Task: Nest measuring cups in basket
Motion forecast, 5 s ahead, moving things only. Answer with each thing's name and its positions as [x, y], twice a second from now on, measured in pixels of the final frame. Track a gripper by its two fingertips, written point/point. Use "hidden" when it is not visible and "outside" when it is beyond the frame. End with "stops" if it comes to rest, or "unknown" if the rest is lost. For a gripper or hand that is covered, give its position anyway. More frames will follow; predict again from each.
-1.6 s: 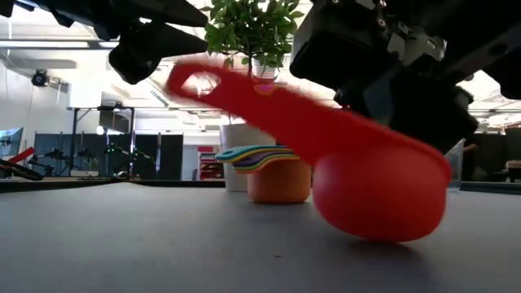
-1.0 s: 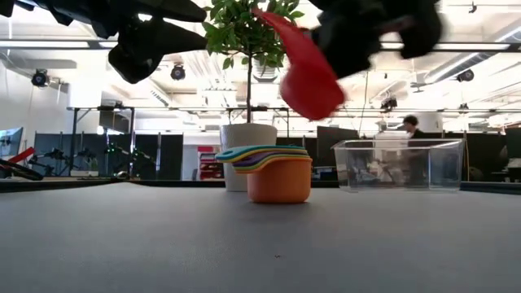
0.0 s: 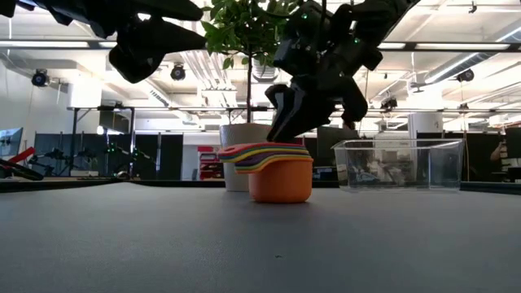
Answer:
blue measuring cup: hidden hidden hidden hidden hidden hidden [78, 132] [211, 92] [261, 117] [268, 142] [268, 146]
robot's left gripper: [203, 40]/[200, 18] [91, 102]/[92, 81] outside outside outside outside [131, 113]/[131, 113] [231, 88]/[231, 88] [272, 117]/[272, 117] [279, 130]/[279, 127] [262, 123]/[261, 116]
robot's right gripper: [280, 136]/[275, 135] [302, 94]/[294, 96] [327, 48]/[317, 52] [326, 42]/[317, 45] [326, 42]/[318, 46] [325, 42]/[318, 46] [325, 39]/[319, 42] [332, 36]/[326, 41] [342, 30]/[335, 36] [347, 31]/[341, 36] [346, 42]/[340, 46]

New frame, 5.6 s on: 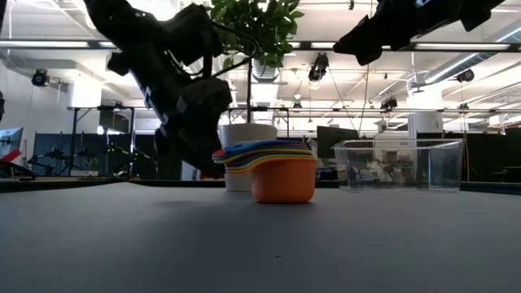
red measuring cup: [266, 152] [279, 152] [336, 152] [348, 151] [348, 151] [348, 151] [348, 151] [348, 151] [349, 151] [350, 151] [346, 149]
blue measuring cup: [268, 146] [281, 146] [337, 146] [350, 146] [350, 146] [350, 146] [350, 146] [350, 146] [351, 146] [352, 145] [348, 144]
stack of nested measuring cups with orange outer cup: [276, 173] [286, 173] [330, 172] [340, 172] stops
robot's left gripper: [216, 175]/[223, 169] [248, 176]/[256, 169] [318, 161]/[326, 150] [269, 113]/[273, 103] [223, 51]/[221, 40] [218, 55]/[215, 46] [222, 50]/[218, 41] [221, 62]/[217, 53] stops
robot's right gripper: [342, 43]/[337, 47] [342, 43]/[338, 47] [343, 44]/[338, 48] [349, 58]/[346, 63] [353, 60]/[351, 66] [351, 89]/[351, 97] [349, 107]/[350, 115] [347, 116]/[362, 126] [352, 140]/[373, 145] [365, 164]/[383, 165] [380, 169]/[382, 167]

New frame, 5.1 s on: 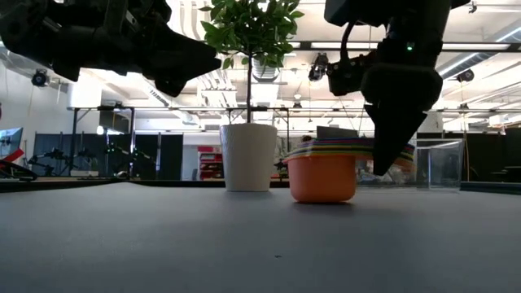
red measuring cup: [345, 148] [348, 116] [351, 84] [369, 112] [383, 146] [388, 162] stops
blue measuring cup: [347, 143] [349, 112] [352, 81] [370, 109] [383, 143] [388, 159] stops
stack of nested measuring cups with orange outer cup: [337, 168] [342, 132] [346, 95] [365, 122] [379, 154] [385, 173] stops
robot's left gripper: [220, 63]/[216, 54] [220, 65]/[215, 56] [220, 66]/[216, 58] [220, 67]/[216, 58] [220, 71]/[216, 63] [219, 74]/[215, 66] [219, 74]/[216, 66] [220, 82]/[219, 73] [175, 42]/[174, 35] [150, 59]/[150, 59] [137, 76]/[137, 76]
robot's right gripper: [379, 167]/[380, 166] [377, 157]/[377, 155] [376, 100]/[378, 98] [400, 103]/[400, 101] [405, 139]/[404, 136] [411, 163]/[410, 160] [417, 139]/[416, 134] [358, 43]/[358, 50] [392, 35]/[392, 35] [411, 41]/[411, 41] [407, 67]/[407, 67]

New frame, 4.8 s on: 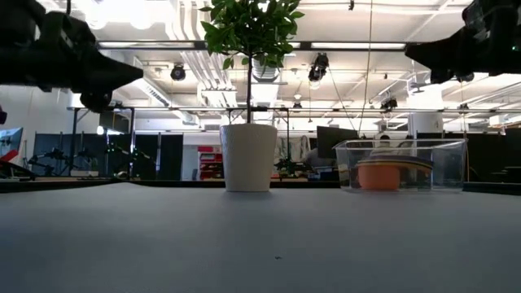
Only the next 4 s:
robot's left gripper: [142, 73]/[142, 73] [133, 67]/[133, 67] stops
robot's right gripper: [408, 58]/[408, 58] [409, 75]/[409, 75] stops

